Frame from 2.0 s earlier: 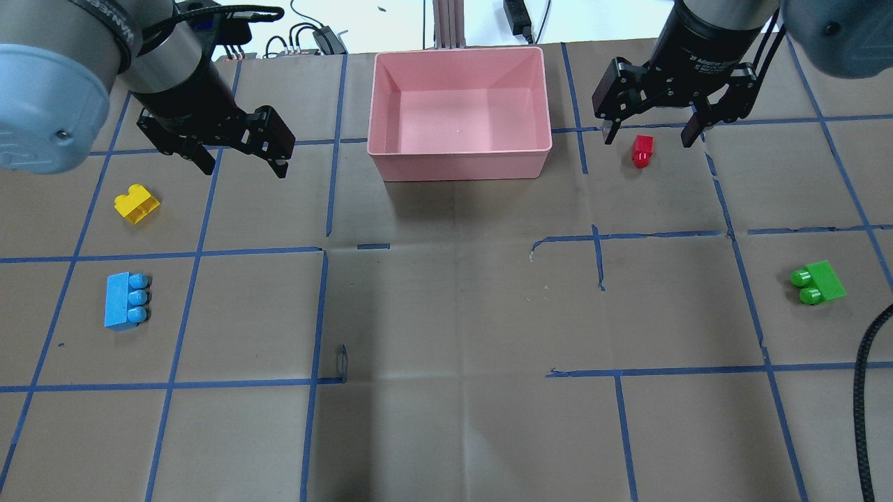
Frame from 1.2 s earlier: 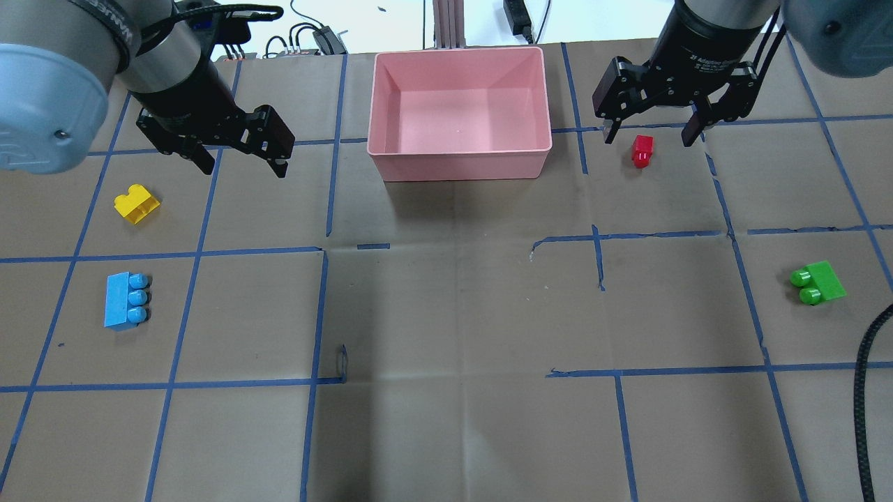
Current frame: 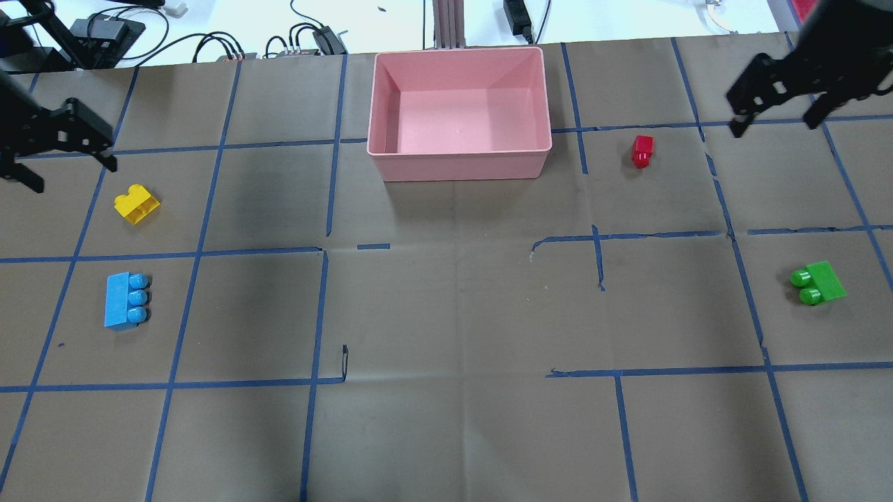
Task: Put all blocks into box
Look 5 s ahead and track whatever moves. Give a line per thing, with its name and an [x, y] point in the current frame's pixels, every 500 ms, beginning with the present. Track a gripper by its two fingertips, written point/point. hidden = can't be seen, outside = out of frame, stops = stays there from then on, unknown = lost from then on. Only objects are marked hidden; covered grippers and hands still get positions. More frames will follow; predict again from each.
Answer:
blue block: [127, 300] [127, 300] [127, 300] [127, 300] [127, 300] [126, 301] [126, 303] [118, 285] [91, 227] [123, 155] [269, 90]
green block: [818, 283] [818, 283] [818, 283] [818, 283] [818, 283] [818, 284] [819, 284] [819, 284] [820, 282] [828, 266] [844, 212]
robot's left gripper: [48, 187]/[115, 168] [2, 226]/[62, 202] [40, 259]/[95, 236] [79, 282]/[129, 261] [96, 288]/[144, 269] [109, 296]/[155, 278] [113, 299]/[155, 283] [114, 292]/[144, 281] [78, 230]/[113, 221] [101, 142]/[137, 138] [255, 81]/[288, 78]
robot's right gripper: [735, 134]/[804, 127] [836, 152]/outside [838, 196]/outside [812, 245]/[866, 233] [808, 274]/[858, 263] [801, 280]/[849, 269] [794, 286]/[842, 275] [794, 290]/[840, 278] [799, 292]/[833, 281] [810, 281]/[840, 271] [826, 224]/[858, 213]

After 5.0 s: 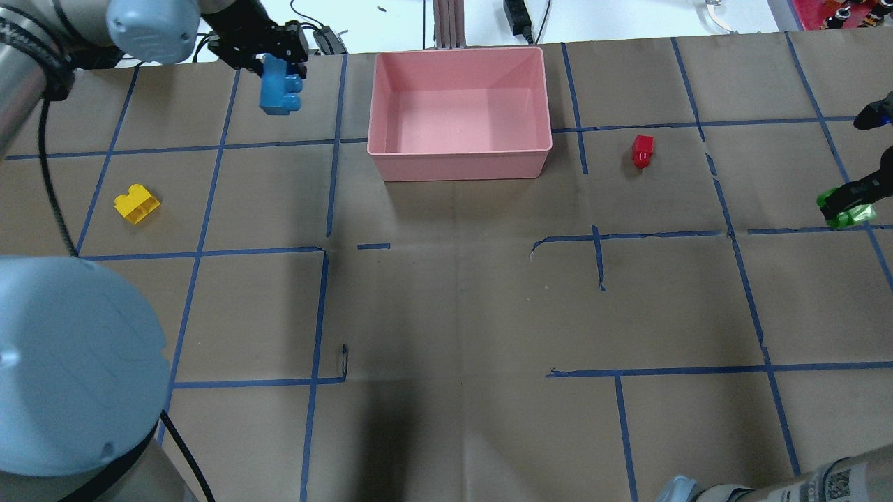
blue block: [280, 85] [402, 84] [422, 106] stops
green block: [846, 208] [799, 78] [694, 19] [602, 20] [512, 44] [471, 74] [465, 107] stops
robot's left gripper: [267, 78]/[300, 74] [386, 76]/[417, 69] [401, 71]/[443, 61] [359, 50]/[406, 35] [225, 47]/[276, 35] [95, 87]/[145, 81] [59, 115]/[100, 127] [95, 140]/[119, 164] [118, 174]/[138, 197] [122, 188]/[143, 212] [125, 190]/[145, 213]
robot's right gripper: [825, 214]/[857, 203] [779, 92]/[809, 75] [677, 32]/[702, 10] [592, 30]/[613, 8] [487, 66]/[504, 46] [460, 75]/[476, 55] [460, 70]/[484, 38] [500, 61]/[529, 29] [580, 69]/[627, 52] [617, 116]/[666, 109] [630, 152]/[677, 151]

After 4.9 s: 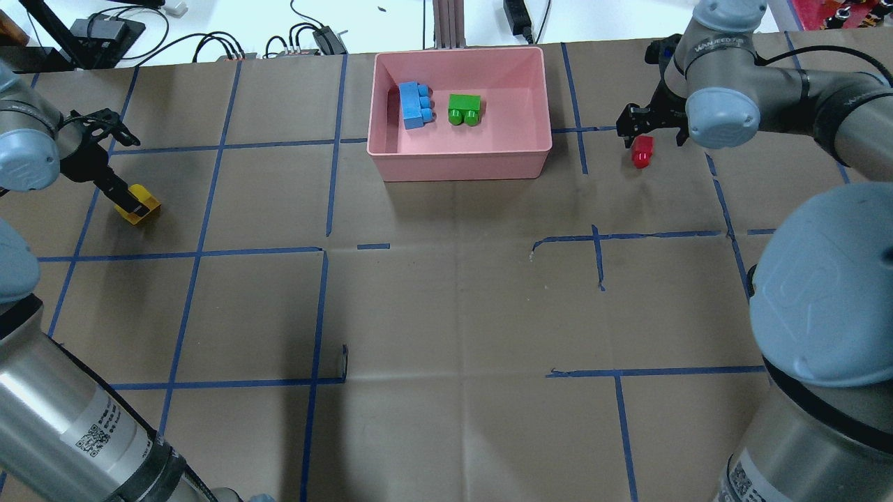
yellow block: [137, 204] [134, 202] [118, 182] [129, 124] [250, 102] [373, 80] [424, 96] [442, 128] stops
red block: [642, 151] [642, 151] [642, 151] [642, 151] [650, 119] [658, 86] [625, 46] [575, 34] [531, 49] [488, 68] [473, 77]
robot's left gripper: [124, 190]/[145, 213] [128, 195]/[142, 210] [112, 177]/[128, 192] [118, 123]/[141, 133] [219, 84]/[249, 88] [354, 80]/[386, 77] [404, 82]/[437, 78] [383, 67]/[429, 59] [301, 55]/[352, 50] [216, 91]/[275, 90] [177, 141]/[245, 142]
robot's right gripper: [628, 145]/[675, 143] [629, 158]/[675, 158] [626, 153]/[670, 153] [624, 156]/[661, 155] [636, 148]/[653, 148] [643, 95]/[662, 92] [609, 50]/[628, 44] [562, 37]/[581, 29] [523, 52]/[541, 43] [461, 82]/[480, 72] [440, 96]/[481, 73]

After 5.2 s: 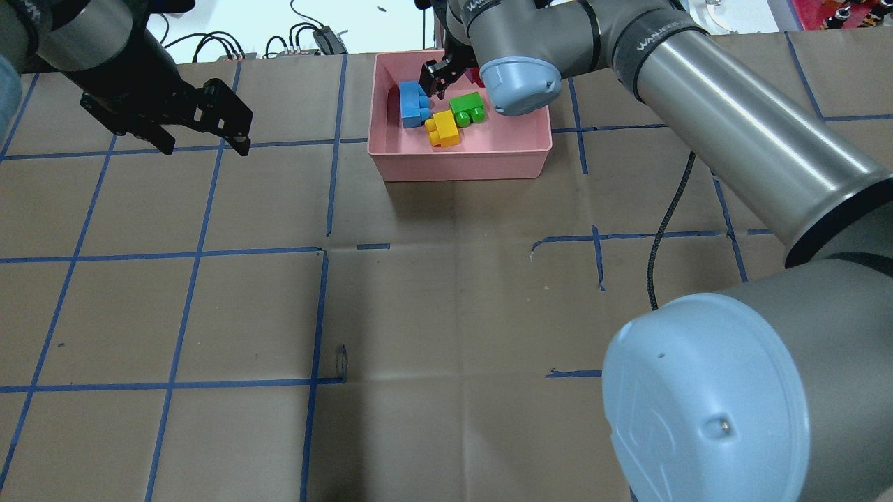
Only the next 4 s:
red block: [474, 77] [473, 96] [471, 115] [469, 133] stops
robot's left gripper: [178, 150]/[246, 150] [188, 169]/[256, 163] [191, 162]/[258, 161] [203, 154]/[270, 157] stops
robot's right gripper: [440, 96]/[484, 72] [442, 95]/[486, 71] [443, 94]/[488, 70] [463, 89]/[511, 65] [528, 98]/[593, 83] [560, 163]/[631, 153] [568, 216]/[639, 207] [574, 197]/[648, 187] [575, 200]/[649, 189]

